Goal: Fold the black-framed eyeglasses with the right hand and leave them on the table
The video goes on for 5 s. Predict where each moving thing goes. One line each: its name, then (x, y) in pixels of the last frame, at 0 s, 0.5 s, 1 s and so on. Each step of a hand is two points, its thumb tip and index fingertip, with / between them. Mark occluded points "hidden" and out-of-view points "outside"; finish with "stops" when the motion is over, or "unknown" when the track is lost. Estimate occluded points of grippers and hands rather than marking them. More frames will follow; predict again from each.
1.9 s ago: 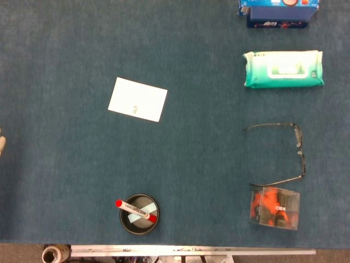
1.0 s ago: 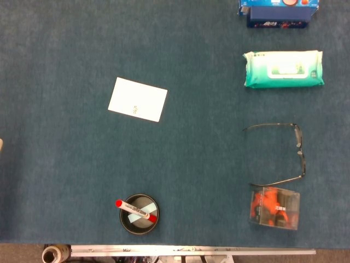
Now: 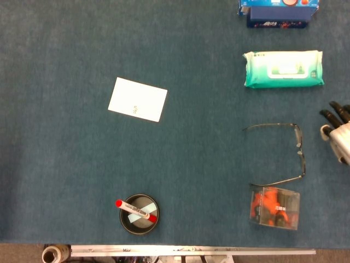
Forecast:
black-framed eyeglasses: (284, 153) (284, 153) (284, 153) (284, 153) (278, 153) (273, 143) (272, 134) (272, 133) (272, 133) (272, 133) (274, 153)
right robot hand: (331, 141)/(324, 137) (319, 154)/(311, 152) (312, 164)/(304, 162) (310, 167)/(302, 165) (301, 168)/(292, 168) (296, 168)/(278, 163) (295, 165)/(271, 154) (298, 157)/(274, 142) (297, 154)/(274, 138) (291, 155)/(270, 143) (288, 170)/(265, 161)

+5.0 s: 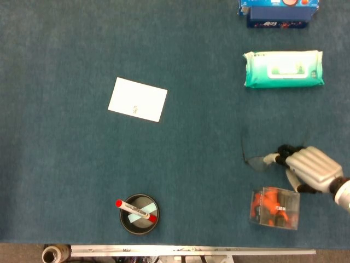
black-framed eyeglasses: (274, 153) (281, 164) (281, 164) (281, 164) (281, 164) (281, 164) (281, 164) (281, 164) (280, 164) (276, 164) (273, 164)
clear box with red toy: (275, 208) (275, 208) (270, 213) (272, 209) (274, 206) stops
right robot hand: (288, 170)/(265, 161) (290, 176)/(267, 168) (282, 180)/(256, 170) (281, 178)/(254, 167) (279, 174)/(251, 161) (293, 158)/(264, 139) (320, 144)/(294, 120) (329, 141)/(307, 110) (319, 144)/(298, 109) (307, 148)/(287, 113) (296, 152)/(275, 117)

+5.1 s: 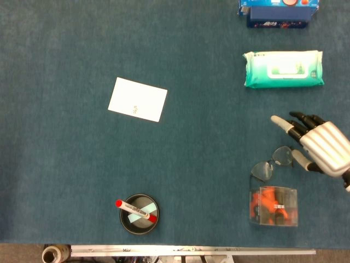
black-framed eyeglasses: (272, 164) (271, 164) (269, 167) (272, 166) (279, 163) (288, 158) (292, 156) (293, 156) (295, 156) stops
right robot hand: (294, 152)/(272, 118) (283, 156)/(260, 123) (275, 164)/(251, 133) (275, 168)/(251, 137) (280, 166)/(256, 136) (289, 162)/(266, 132) (294, 160)/(270, 129) (291, 159)/(268, 128) (291, 158)/(269, 127) (290, 152)/(268, 120) (282, 152)/(257, 119)

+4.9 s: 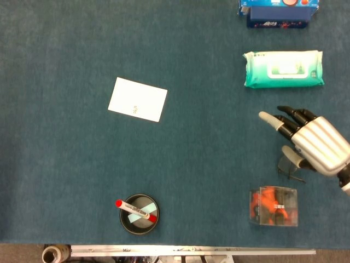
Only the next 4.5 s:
right robot hand: (284, 148)/(260, 114) (274, 170)/(245, 139) (281, 181)/(249, 152) (291, 172)/(262, 141) (305, 161)/(278, 129) (313, 152)/(290, 119) (312, 149)/(290, 117) (311, 147)/(289, 116) (328, 131)/(311, 93) outside

